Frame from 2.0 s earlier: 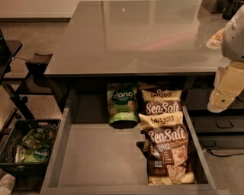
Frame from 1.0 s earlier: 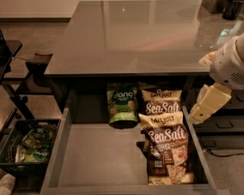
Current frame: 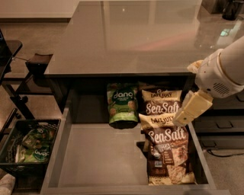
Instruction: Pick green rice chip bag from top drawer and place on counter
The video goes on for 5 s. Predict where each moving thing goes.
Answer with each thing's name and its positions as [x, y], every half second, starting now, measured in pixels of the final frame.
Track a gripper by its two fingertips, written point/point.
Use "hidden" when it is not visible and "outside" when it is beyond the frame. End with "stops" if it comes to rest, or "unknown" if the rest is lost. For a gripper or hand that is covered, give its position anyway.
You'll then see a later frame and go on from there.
robot gripper: [176, 123]/[189, 69] [152, 130]/[170, 79] [138, 127]/[163, 84] [132, 116]/[159, 85] [129, 113]/[157, 86] [125, 113]/[155, 87] [115, 117]/[150, 88] [110, 115]/[144, 88] [103, 113]/[137, 91] [97, 113]/[132, 94] [100, 113]/[134, 94]

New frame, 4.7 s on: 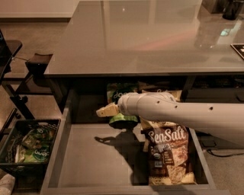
robot gripper: [98, 113]/[132, 94] [102, 113]/[134, 95] [104, 112]/[136, 96] [106, 112]/[135, 97] [108, 111]/[133, 98] [110, 110]/[131, 99] [110, 109]/[130, 101] [111, 109]/[129, 101] [111, 109]/[128, 101] [113, 106]/[123, 103] [115, 105]/[121, 103]

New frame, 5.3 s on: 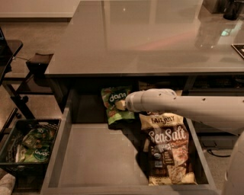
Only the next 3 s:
green rice chip bag: [118, 105] [116, 101] [115, 104] [114, 110] [114, 117] [117, 113] [120, 109]
robot gripper: [116, 104]/[120, 103] [118, 97]/[122, 96] [118, 99]/[122, 98] [118, 105]/[121, 104] [117, 111]/[120, 110] [122, 108]/[125, 106] [127, 105]/[130, 103]

